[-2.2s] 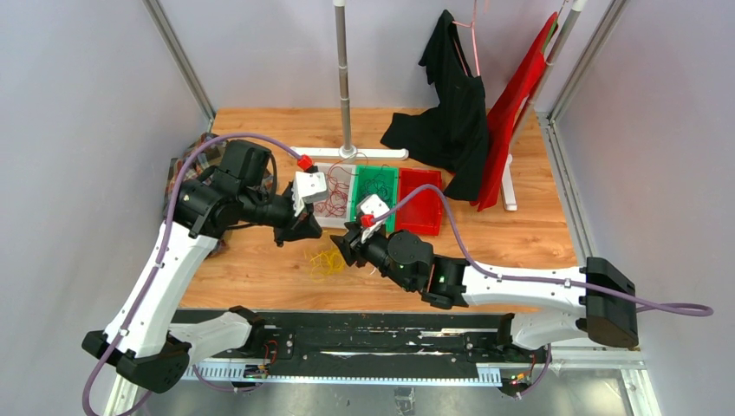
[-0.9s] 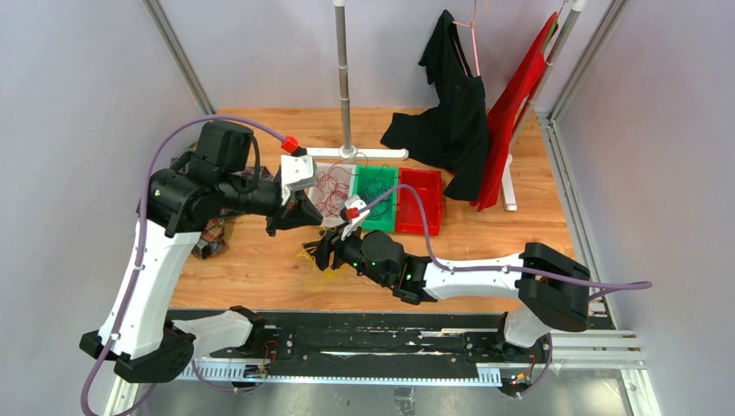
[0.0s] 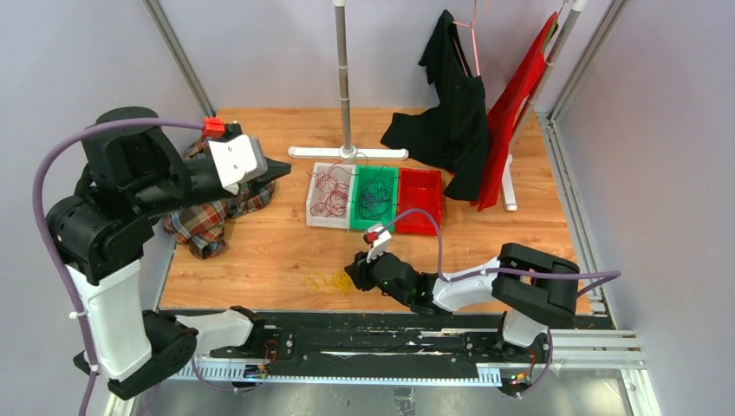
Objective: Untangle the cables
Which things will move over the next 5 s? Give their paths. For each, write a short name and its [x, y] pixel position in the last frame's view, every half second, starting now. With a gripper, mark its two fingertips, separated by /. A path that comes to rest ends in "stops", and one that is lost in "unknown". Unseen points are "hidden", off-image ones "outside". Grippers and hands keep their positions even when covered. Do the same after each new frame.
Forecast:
yellow cable: [342, 282] [343, 282] [343, 281] [343, 281] [342, 279] [338, 273] [334, 271] [334, 270] [341, 265] [329, 272] [326, 274]
yellow cable: [325, 282] [326, 282] [326, 281] [327, 280] [330, 277] [327, 268] [321, 265] [319, 261] [321, 257] [317, 265] [312, 259]
yellow cable: [338, 283] [338, 283] [338, 282] [339, 282] [339, 279] [334, 272] [328, 269] [327, 268] [332, 263] [324, 270] [321, 269]
robot's left gripper: [294, 168]/[294, 168] [304, 249]/[305, 268] [311, 242]/[311, 270] [317, 250]/[317, 252] [318, 236]/[318, 236] [320, 229]/[320, 229] [321, 231]/[321, 231] [321, 225]/[321, 225] stops
robot's right gripper: [345, 267]/[351, 263] [346, 264]/[350, 261] [347, 263]/[352, 260] [349, 263]/[352, 261] [338, 258]/[350, 249] [321, 241]/[333, 231] [314, 241]/[326, 231] [311, 244]/[323, 234] [334, 235]/[351, 221] [322, 242]/[339, 224] [314, 243]/[331, 225]

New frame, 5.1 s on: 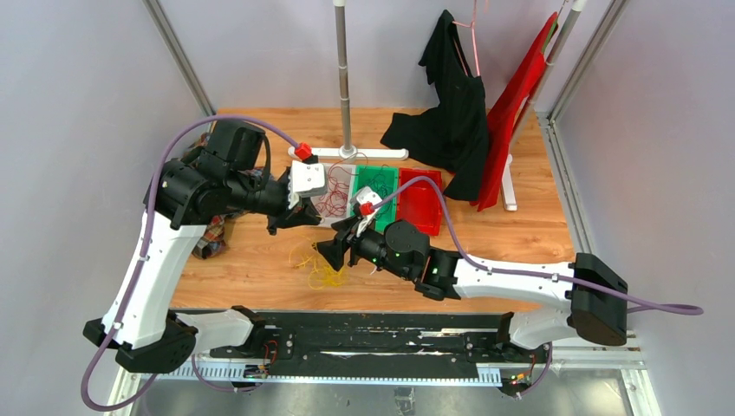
yellow cable: [326, 275] [326, 274] [329, 273] [334, 272] [343, 274] [363, 287] stops
yellow cable: [311, 257] [311, 259] [312, 256] [315, 248] [313, 239] [288, 222] [284, 211] [287, 198] [297, 187] stops
yellow cable: [320, 269] [320, 269] [322, 267] [326, 265] [326, 262] [304, 255] [299, 260] [297, 245] [297, 207] [297, 209] [289, 221]
robot's left gripper: [321, 222]/[321, 222] [321, 222]/[321, 222] [320, 220]/[320, 220] [320, 215]/[320, 215] [311, 182]/[311, 182] [275, 128]/[275, 128] [236, 98]/[236, 98] [275, 128]/[275, 128] [277, 133]/[277, 133] [279, 137]/[279, 137] [274, 135]/[274, 135]
robot's right gripper: [313, 243]/[330, 225] [329, 236]/[346, 218] [316, 245]/[331, 229] [306, 239]/[315, 231] [328, 253]/[333, 249] [350, 268]/[354, 265] [349, 265]/[357, 260] [297, 236]/[315, 212] [282, 248]/[299, 224] [296, 227]/[307, 216] [312, 235]/[313, 233]

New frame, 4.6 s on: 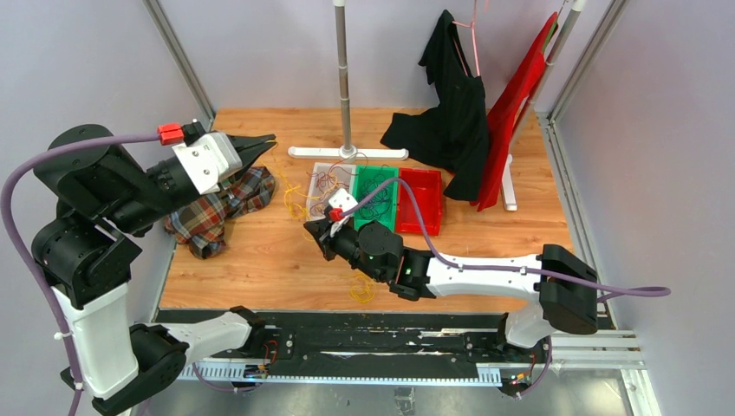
yellow cable: [299, 186] [293, 189] [288, 192] [301, 184] [300, 188] [305, 186] [307, 183] [307, 176] [298, 168] [273, 176] [269, 180]
yellow cable: [295, 208] [286, 226] [277, 244] [297, 207] [294, 243] [298, 256] [312, 287] [325, 318] stops
robot's left gripper: [279, 138]/[279, 138] [273, 134]/[273, 134] [276, 133]/[276, 133] [278, 130]/[278, 130] [280, 133]/[280, 133] [283, 133]/[283, 133] [283, 134]/[283, 134] [276, 123]/[276, 123] [271, 124]/[271, 124] [264, 129]/[264, 129] [255, 133]/[255, 133]
robot's right gripper: [304, 224]/[305, 223] [310, 248]/[321, 237] [289, 255]/[303, 232] [286, 239]/[302, 219] [311, 224]/[330, 208] [293, 241]/[311, 218] [291, 254]/[304, 227] [298, 280]/[310, 256] [313, 312]/[321, 292] [311, 288]/[312, 287] [312, 237]/[320, 227]

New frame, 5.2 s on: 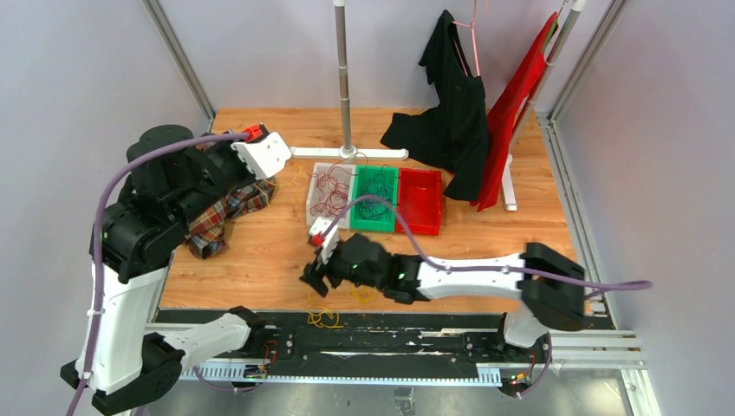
yellow cable: [264, 184] hidden hidden hidden hidden hidden [320, 198] [362, 200] [402, 197] [417, 194] [426, 197]
yellow cable: [326, 318] [326, 318] [325, 318] [325, 286] [372, 236] [410, 198] [414, 207] stops
robot's left gripper: [257, 141]/[257, 141] [264, 152]/[264, 152] [262, 153]/[262, 153] [261, 154]/[261, 154] [261, 157]/[261, 157] [272, 164]/[272, 164] [286, 162]/[286, 162] [353, 164]/[353, 164] [415, 149]/[415, 149] [425, 142]/[425, 142] [432, 172]/[432, 172]
robot's right gripper: [300, 277]/[313, 254] [295, 296]/[306, 278] [311, 291]/[312, 290] [305, 245]/[306, 245] [377, 166]/[377, 165] [412, 164]/[412, 164] [404, 167]/[424, 160] [409, 161]/[434, 152] [427, 172]/[452, 165] [434, 177]/[456, 174] [467, 184]/[487, 187]

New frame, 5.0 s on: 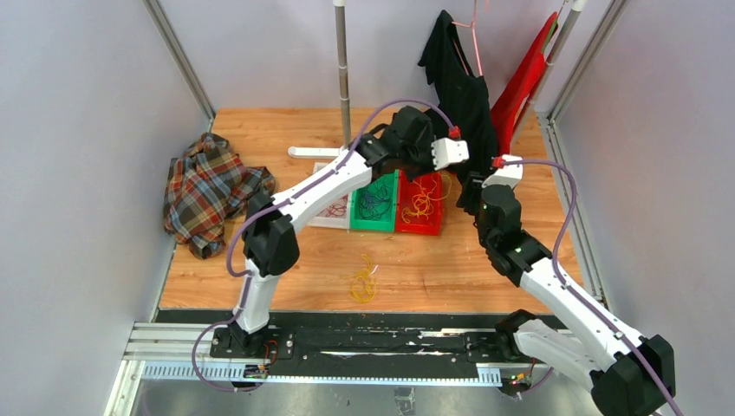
yellow cable: [363, 288] [363, 288] [363, 288] [363, 288] [363, 288] [363, 288] [360, 267] [351, 259] [342, 260] [338, 243] [347, 248]
robot's left gripper: [432, 169]/[432, 169] [431, 185]/[431, 185] [421, 180]/[424, 194] [423, 170]/[427, 200] [347, 157]/[361, 184] [301, 191]/[320, 217] [300, 194]/[318, 222] [324, 215]/[331, 244] [334, 239]/[335, 249] [329, 234]/[329, 234] [331, 228]/[331, 228]
robot's right gripper: [466, 183]/[487, 186] [478, 190]/[495, 194] [476, 191]/[491, 195] [472, 191]/[489, 195] [426, 210]/[445, 209] [362, 264]/[379, 254] [363, 256]/[363, 256] [350, 237]/[350, 237] [339, 240]/[340, 240] [349, 239]/[353, 234] [341, 243]/[349, 234]

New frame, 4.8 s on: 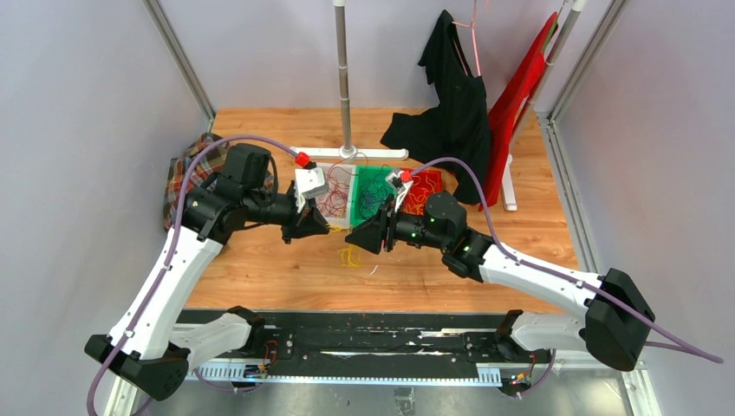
yellow cable: [348, 249] [345, 247] [344, 245] [354, 226] [387, 210] [414, 202] stops
robot's left gripper: [330, 230]/[330, 230] [333, 226]/[333, 226] [334, 223]/[334, 223] [338, 208]/[338, 208] [376, 198]/[376, 198] [417, 171]/[417, 171] [412, 182]/[422, 202] [344, 142]/[364, 168] [268, 201]/[296, 211] [269, 205]/[297, 213] [265, 201]/[295, 208]
robot's right gripper: [346, 239]/[351, 232] [349, 233]/[363, 224] [335, 228]/[350, 218] [336, 247]/[344, 241] [411, 222]/[436, 220] [468, 215]/[496, 222] [469, 217]/[497, 224] [483, 211]/[512, 220] [516, 225]/[541, 241] [512, 221]/[538, 231] [492, 209]/[520, 212]

